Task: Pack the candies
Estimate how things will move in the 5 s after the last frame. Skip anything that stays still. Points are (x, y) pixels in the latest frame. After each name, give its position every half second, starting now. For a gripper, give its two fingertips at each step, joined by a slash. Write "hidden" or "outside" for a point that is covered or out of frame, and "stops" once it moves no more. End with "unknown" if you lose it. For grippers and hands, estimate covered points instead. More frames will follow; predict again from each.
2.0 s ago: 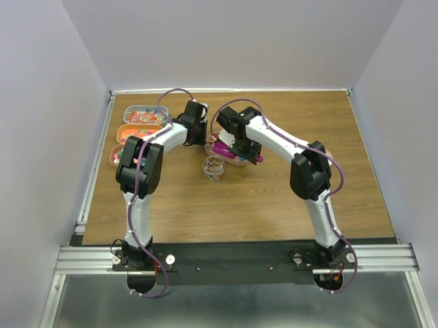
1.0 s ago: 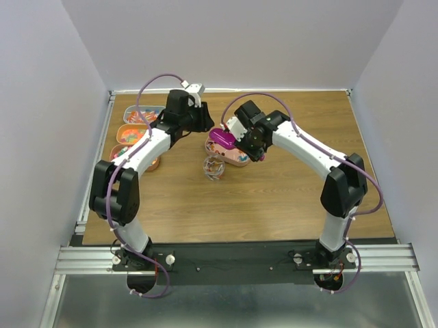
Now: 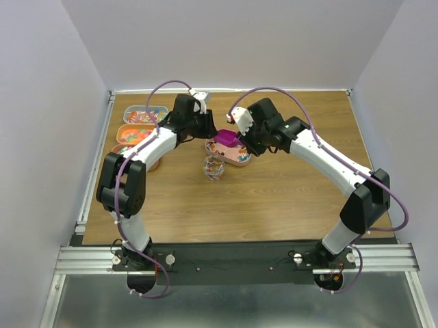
purple plastic scoop: (235, 141) (243, 148) (243, 150) (238, 150) (233, 151) (231, 152) (230, 152) (232, 150) (236, 144) (231, 154) (229, 161)
robot's left gripper: (209, 131)/(216, 132) (195, 126)/(203, 127) (196, 137)/(204, 138) (201, 140)/(209, 141) (202, 140)/(209, 141) (202, 137)/(210, 138) (204, 133)/(212, 134) (204, 131)/(212, 131) (187, 113)/(196, 113) (176, 132)/(187, 133) (163, 138)/(174, 138)
robot's right gripper: (249, 150)/(253, 146) (258, 158)/(260, 154) (257, 157)/(260, 153) (252, 158)/(255, 154) (251, 165)/(254, 161) (249, 170)/(251, 166) (245, 168)/(248, 164) (250, 168)/(253, 165) (256, 159)/(259, 155) (253, 169)/(257, 165) (258, 180)/(261, 175)

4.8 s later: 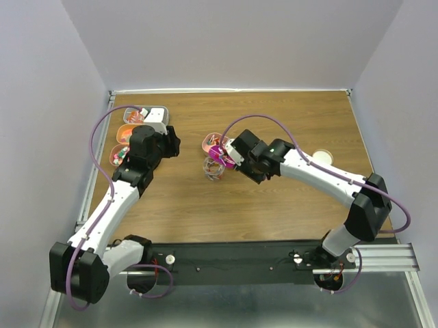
purple plastic scoop: (229, 161) (229, 162) (229, 164) (229, 162) (229, 163) (229, 163) (229, 162) (227, 157) (243, 151) (284, 146) (290, 148)
robot's left gripper: (168, 139)/(179, 139) (155, 135)/(167, 135) (152, 135)/(164, 134) (152, 135)/(164, 135) (152, 135)/(164, 135) (152, 135)/(164, 134) (151, 135)/(162, 134) (171, 138)/(181, 140) (191, 144)/(200, 146) (195, 156)/(205, 158) (196, 161)/(206, 162)
robot's right gripper: (255, 178)/(258, 173) (259, 179)/(262, 174) (259, 178)/(261, 172) (260, 174)/(261, 168) (259, 174)/(259, 168) (256, 173)/(256, 167) (256, 169)/(256, 163) (250, 174)/(252, 168) (264, 172)/(268, 168) (291, 166)/(296, 166) (289, 169)/(294, 170)

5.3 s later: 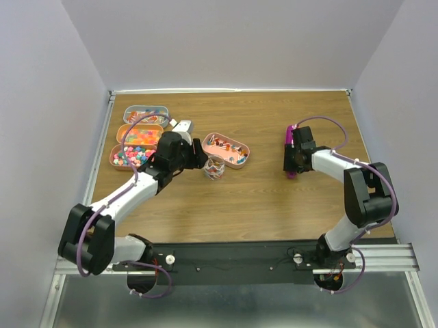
pink tray of lollipops: (225, 150) (225, 150) (225, 150) (222, 149) (216, 147) (183, 142) (161, 154) (164, 162) (171, 169) (183, 177) (185, 179)
robot's left gripper: (196, 156)/(208, 157) (200, 136)/(211, 138) (200, 142)/(208, 144) (205, 141)/(205, 141) (194, 139)/(194, 139) (160, 131)/(160, 131) (135, 149)/(135, 149) (138, 157)/(138, 157) (150, 160)/(150, 160) (163, 165)/(163, 165) (163, 168)/(167, 170)
robot's right gripper: (286, 168)/(297, 169) (285, 158)/(305, 160) (284, 155)/(304, 157) (280, 157)/(300, 158) (279, 158)/(298, 159) (276, 158)/(295, 159) (271, 157)/(290, 157) stops

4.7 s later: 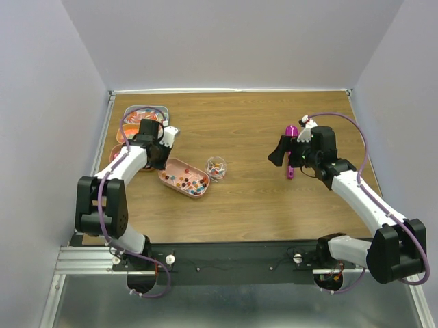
pink tray of lollipops: (184, 178) (186, 180) (186, 180) (179, 180) (167, 182) (146, 183) (131, 183) (127, 183) stops
salmon tray of multicolored candies: (135, 157) (135, 157) (135, 157) (135, 157) (135, 157) (135, 157) (135, 157) (135, 157) (135, 157) (135, 157) (146, 158)
robot's left gripper: (164, 166)/(165, 166) (159, 162)/(166, 165) (176, 162)/(185, 164) (171, 174)/(179, 173) (148, 180)/(153, 176) (122, 181)/(127, 177) (104, 183)/(108, 178) (106, 174)/(109, 169) (117, 160)/(122, 154) (153, 154)/(162, 151) (162, 155)/(171, 153)

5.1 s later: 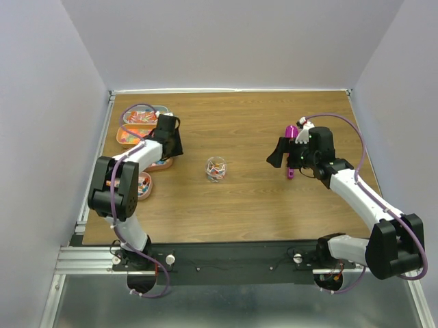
purple plastic scoop: (291, 149) (291, 149) (291, 149) (291, 149) (291, 149) (291, 149) (291, 149) (284, 145) (266, 136) (251, 144) (244, 149)
salmon tray of multicolored candies: (149, 158) (167, 154) (186, 150) (205, 146) (205, 146) (218, 151) (236, 161) (241, 162) stops
robot's left gripper: (171, 152)/(180, 151) (218, 141)/(226, 141) (239, 150)/(247, 151) (230, 134)/(240, 135) (225, 143)/(232, 144) (239, 156)/(243, 157) (259, 175)/(263, 176) (246, 148)/(254, 150) (231, 121)/(241, 124) (231, 124)/(241, 127) (222, 128)/(231, 131)
robot's right gripper: (268, 159)/(286, 159) (268, 159)/(286, 159) (269, 159)/(288, 159) (272, 158)/(291, 158) (272, 158)/(292, 158) (277, 161)/(298, 163) (280, 169)/(298, 171) (288, 172)/(290, 172) (275, 161)/(279, 160) (260, 176)/(263, 174) (258, 175)/(261, 172)

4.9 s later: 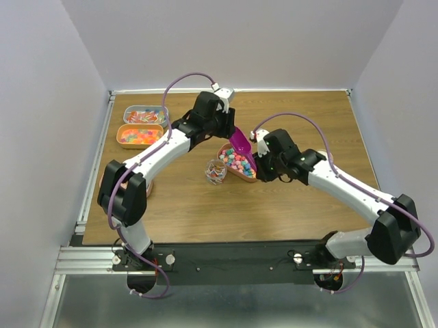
purple plastic scoop: (244, 148) (243, 150) (242, 151) (240, 154) (238, 157) (237, 160) (236, 162) (235, 162) (233, 161) (233, 161) (237, 163)
robot's left gripper: (224, 127)/(234, 130) (221, 134)/(229, 137) (223, 140)/(230, 142) (212, 140)/(224, 143) (224, 145)/(233, 156) (232, 160)/(235, 168) (236, 168)/(236, 168) (238, 167)/(238, 167) (237, 166)/(237, 166) (235, 166)/(235, 166) (231, 154)/(235, 161)
robot's right gripper: (258, 175)/(261, 173) (260, 170)/(263, 168) (260, 166)/(263, 163) (257, 169)/(260, 167) (255, 169)/(258, 167) (255, 170)/(258, 168) (254, 173)/(257, 170) (248, 175)/(255, 167) (245, 172)/(252, 164) (246, 170)/(250, 166) (249, 171)/(252, 167)

